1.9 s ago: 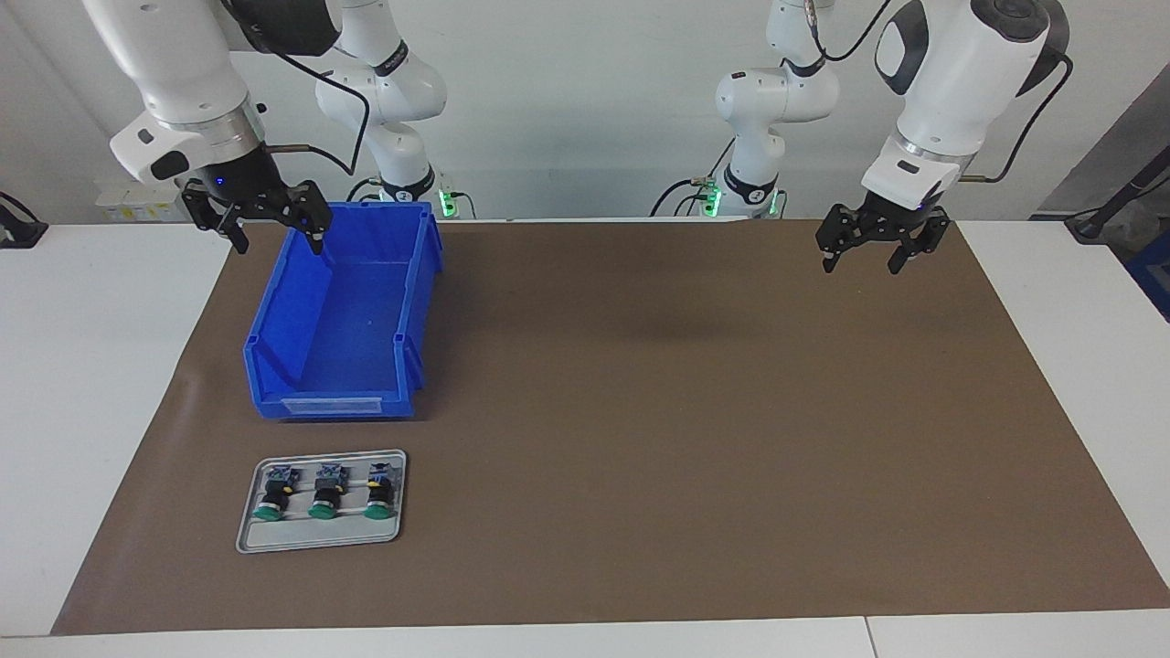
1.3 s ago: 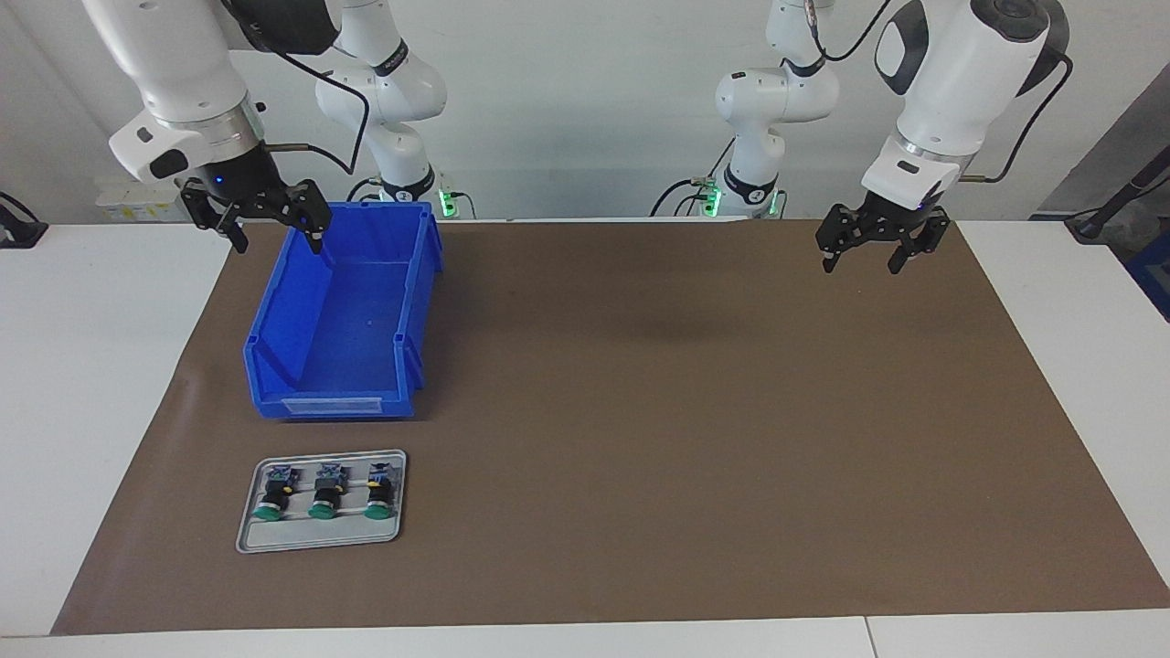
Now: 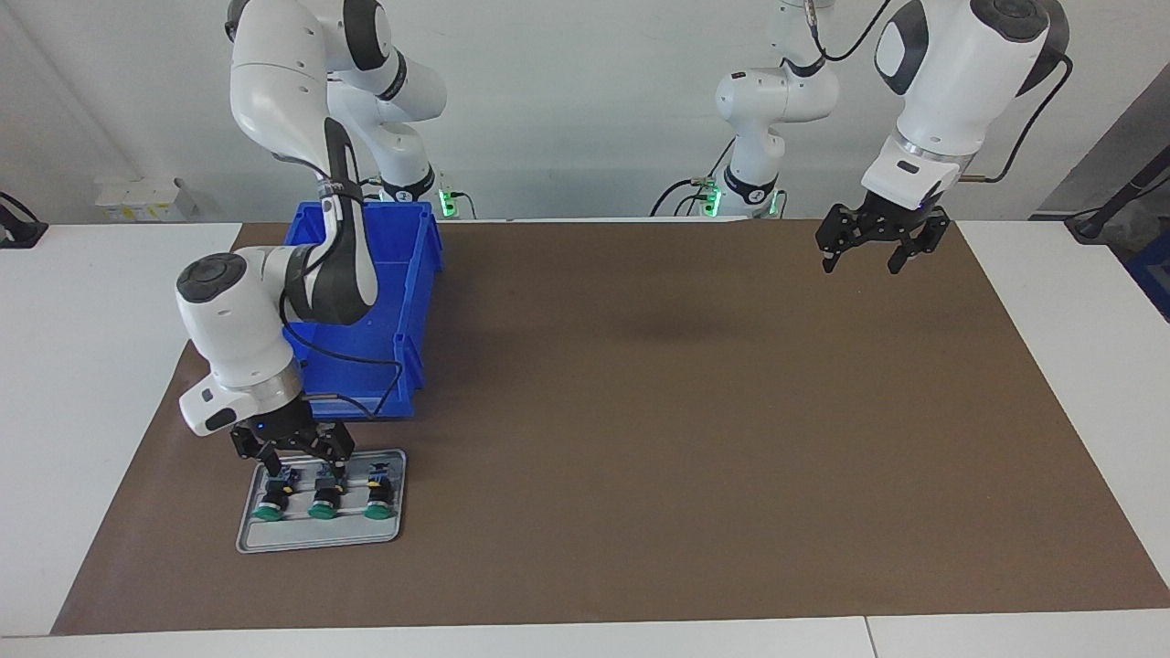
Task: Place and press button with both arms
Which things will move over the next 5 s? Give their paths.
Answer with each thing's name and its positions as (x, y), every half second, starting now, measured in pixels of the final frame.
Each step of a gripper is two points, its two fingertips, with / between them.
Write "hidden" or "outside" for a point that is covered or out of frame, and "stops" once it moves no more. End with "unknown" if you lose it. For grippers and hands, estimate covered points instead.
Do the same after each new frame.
green push button: (327, 492) (327, 492) (326, 492) (316, 495) (324, 475) (454, 418) (596, 369) (619, 376) stops
robot's right gripper: (279, 473)/(338, 475) (299, 493)/(352, 494) (312, 492)/(351, 494) (314, 494)/(340, 496) (329, 464)/(347, 479) (466, 408)/(474, 430) (596, 365)/(602, 383) (624, 371)/(630, 388) (614, 374)/(620, 396) (598, 363)/(614, 399) (482, 337)/(509, 377)

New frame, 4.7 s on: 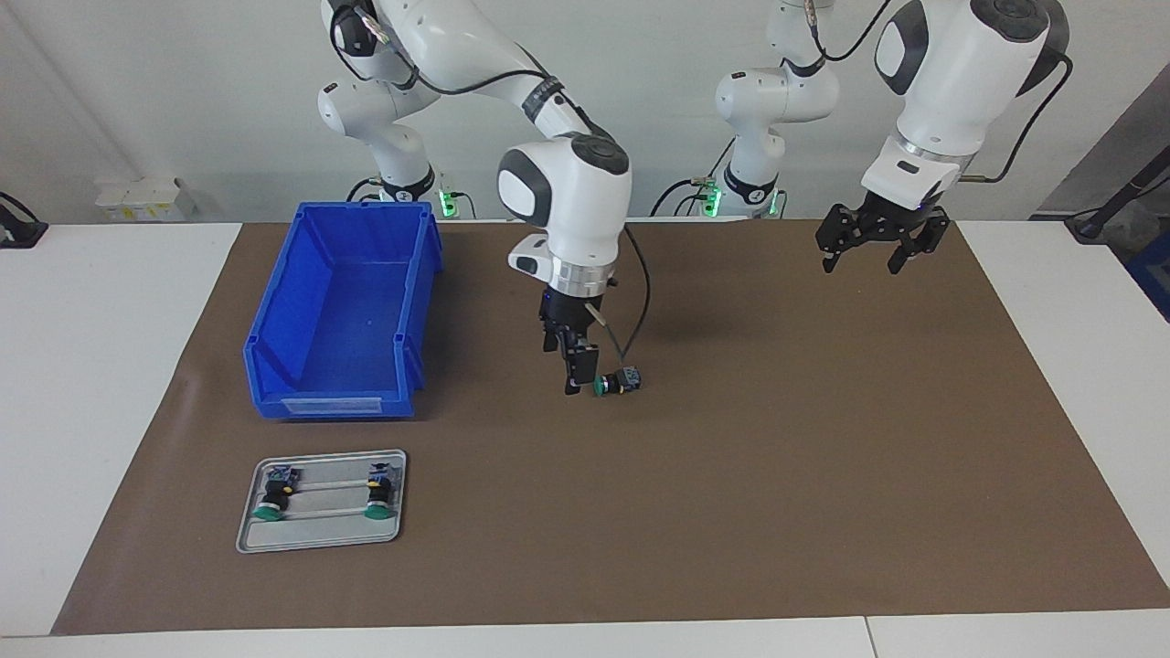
robot's left gripper: (832, 267)/(893, 268) (832, 267)/(893, 268) (830, 267)/(891, 268) (775, 260)/(837, 267) (689, 269)/(748, 290) (628, 305)/(668, 341) (614, 322)/(638, 361) (594, 353)/(615, 390) (595, 358)/(615, 395) stops
robot's right gripper: (548, 352)/(569, 391) (421, 334)/(453, 372) (275, 310)/(317, 340) (211, 266)/(273, 281) (223, 270)/(288, 282) (230, 265)/(297, 273) (231, 265)/(297, 273) (233, 257)/(303, 263) stops

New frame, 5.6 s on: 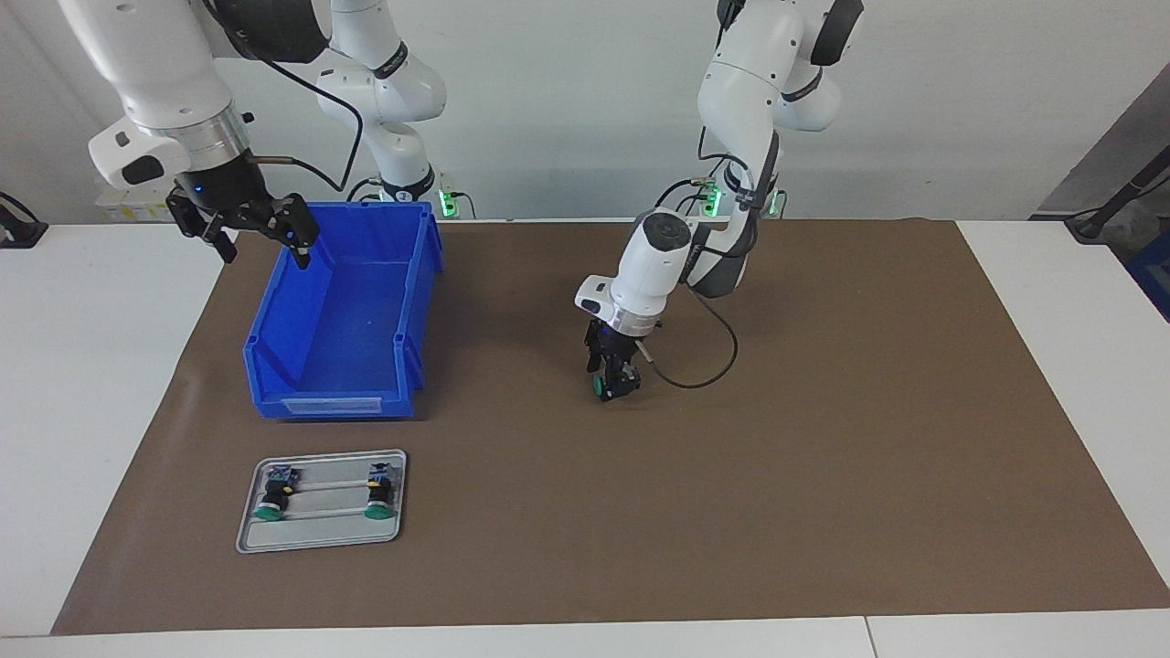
green push button: (616, 384) (615, 381) (618, 384) (619, 390) (615, 400) (625, 403) (654, 397) (672, 385) (678, 369) (673, 352) (660, 349)
robot's left gripper: (590, 372)/(605, 400) (593, 380)/(602, 396) (597, 385)/(606, 401) (596, 392)/(607, 408) (591, 401)/(605, 417) (597, 402)/(612, 420) (632, 391)/(647, 410) (659, 374)/(671, 396) (661, 357)/(669, 379) (654, 343)/(663, 364) (639, 340)/(649, 360)
robot's right gripper: (234, 257)/(303, 263) (233, 257)/(302, 263) (235, 257)/(305, 263) (235, 257)/(303, 263) (252, 256)/(319, 264) (264, 255)/(331, 264) (254, 257)/(323, 264) (245, 261)/(316, 266) stops

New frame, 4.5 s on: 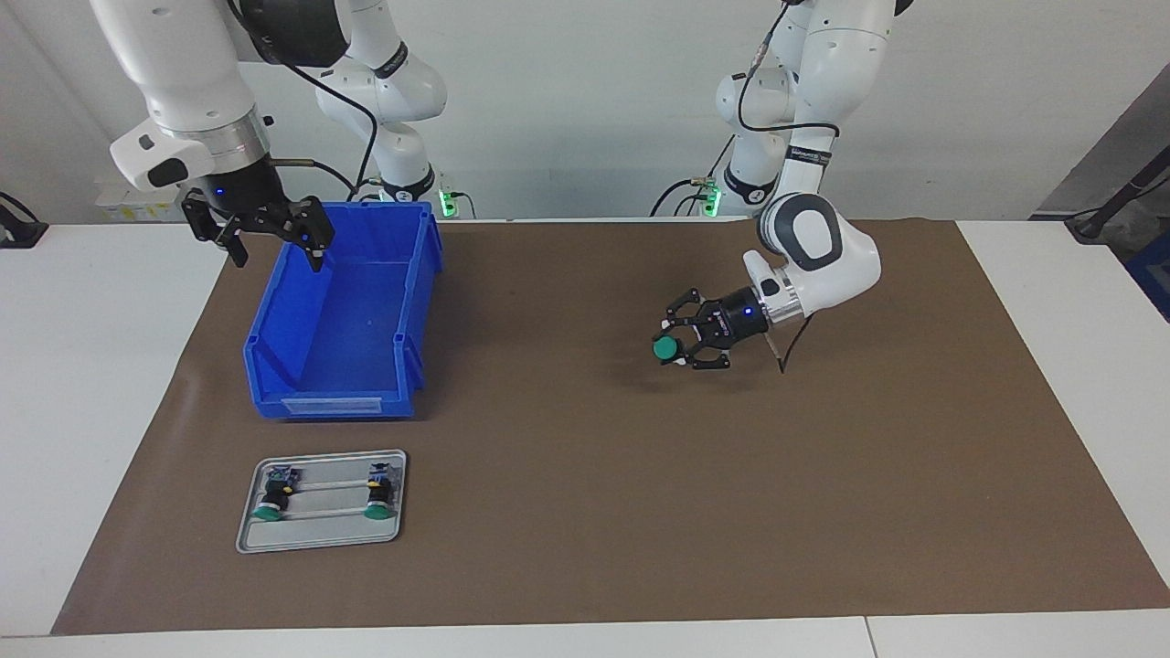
green push button: (673, 351) (658, 350) (629, 354) (624, 368) (619, 383) stops
robot's left gripper: (654, 343)/(663, 364) (637, 339)/(647, 360) (607, 345)/(617, 367) (604, 372)/(616, 393) (599, 380)/(611, 401) (592, 377)/(604, 398) (586, 375)/(598, 396) (595, 375)/(607, 397) stops

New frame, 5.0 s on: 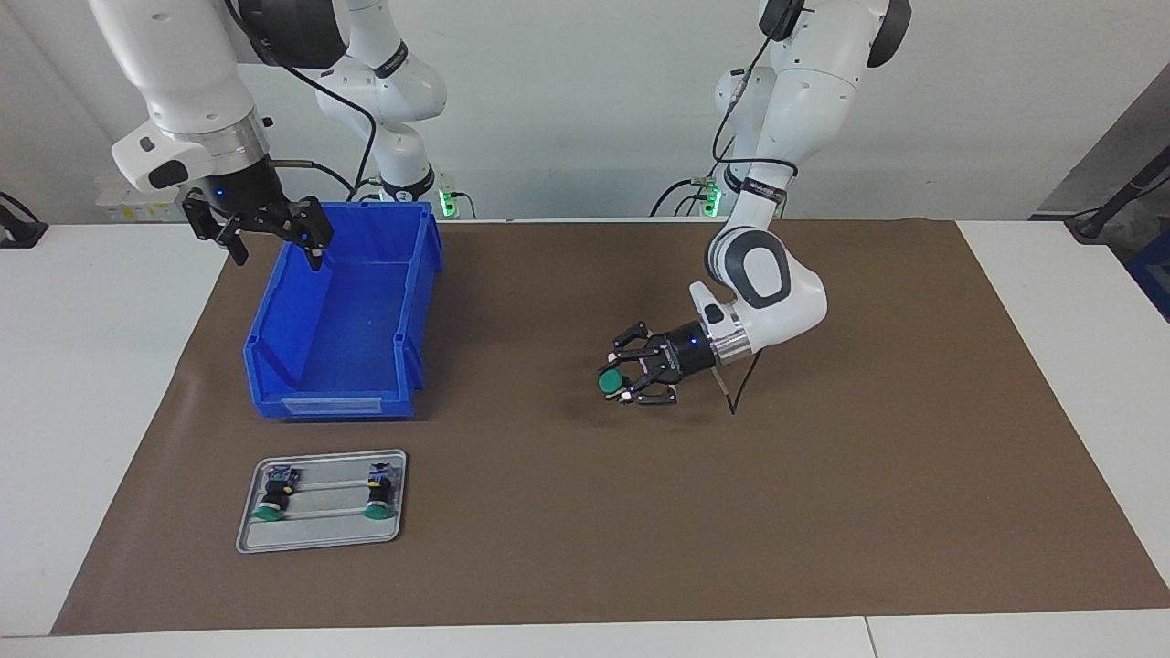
robot's left gripper: (600, 378)/(608, 399) (592, 384)/(597, 405) (584, 378)/(588, 398) (584, 377)/(589, 397) (585, 378)/(590, 398) (585, 379)/(590, 399) (585, 380)/(590, 399) (585, 381)/(591, 401) (599, 379)/(611, 418) (599, 375)/(611, 418) (624, 388)/(638, 429)

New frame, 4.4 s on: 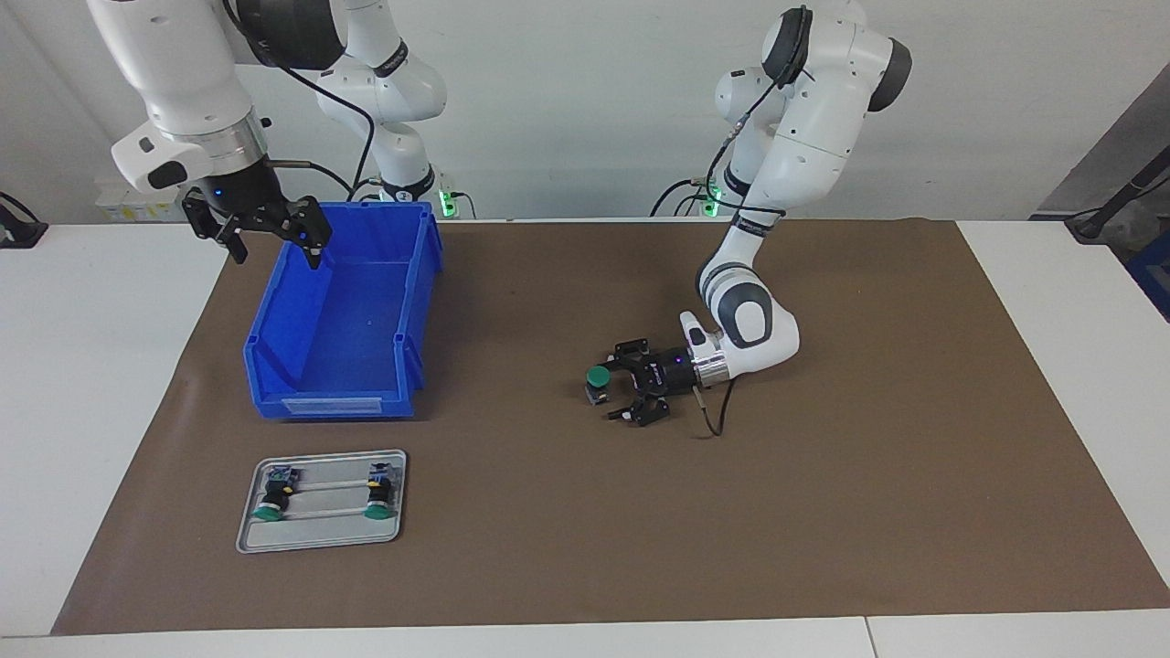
robot's left gripper: (598, 375)/(611, 418) (618, 387)/(631, 429) (628, 377)/(643, 418) (606, 339)/(629, 390) (578, 286)/(607, 341) (611, 267)/(639, 315) (624, 258)/(674, 289) (614, 289)/(643, 296) (620, 332)/(620, 332) (597, 364)/(598, 364) (600, 374)/(600, 375)
robot's right gripper: (245, 258)/(314, 264) (245, 258)/(314, 264) (245, 257)/(314, 263) (245, 258)/(314, 263) (245, 258)/(314, 263) (245, 258)/(314, 263) (306, 281)/(374, 276) (464, 311)/(523, 297) (467, 320)/(525, 306) (423, 317)/(483, 305) (413, 313)/(474, 302)

